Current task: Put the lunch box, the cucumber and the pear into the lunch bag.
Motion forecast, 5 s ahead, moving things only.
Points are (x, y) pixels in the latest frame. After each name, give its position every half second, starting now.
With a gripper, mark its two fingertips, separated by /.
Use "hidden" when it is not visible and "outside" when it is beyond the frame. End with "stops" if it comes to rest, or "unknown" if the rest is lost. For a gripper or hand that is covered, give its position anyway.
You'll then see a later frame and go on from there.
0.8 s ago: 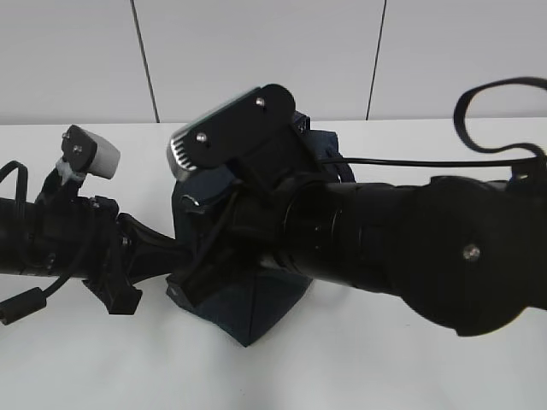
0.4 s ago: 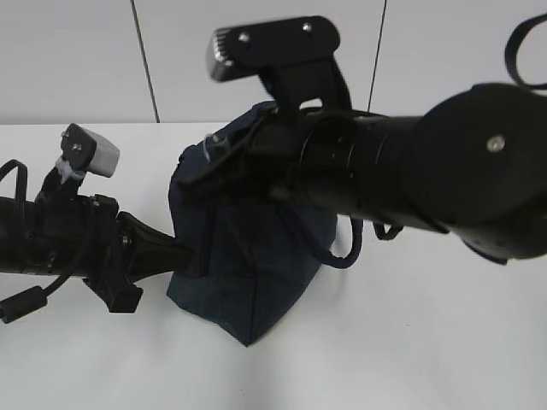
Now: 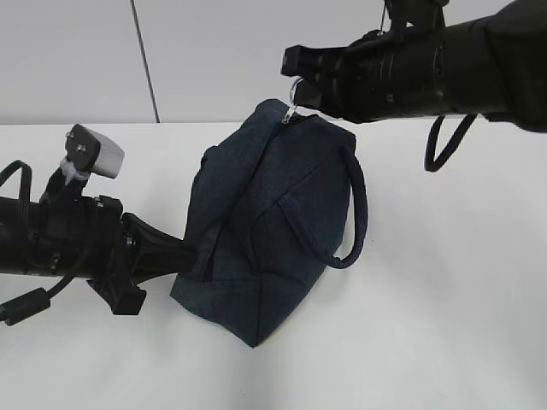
robot's left gripper: (197, 262)/(197, 263) (196, 265)/(196, 265) (196, 265)/(196, 265) (188, 259)/(196, 270) (140, 245)/(162, 260) (67, 243)/(94, 253) outside outside outside stops
robot's right gripper: (305, 92)/(305, 92) (327, 101)/(327, 101) (329, 158)/(329, 158) (320, 131)/(335, 160) (331, 74)/(356, 94) (429, 231)/(468, 228) outside outside outside stops

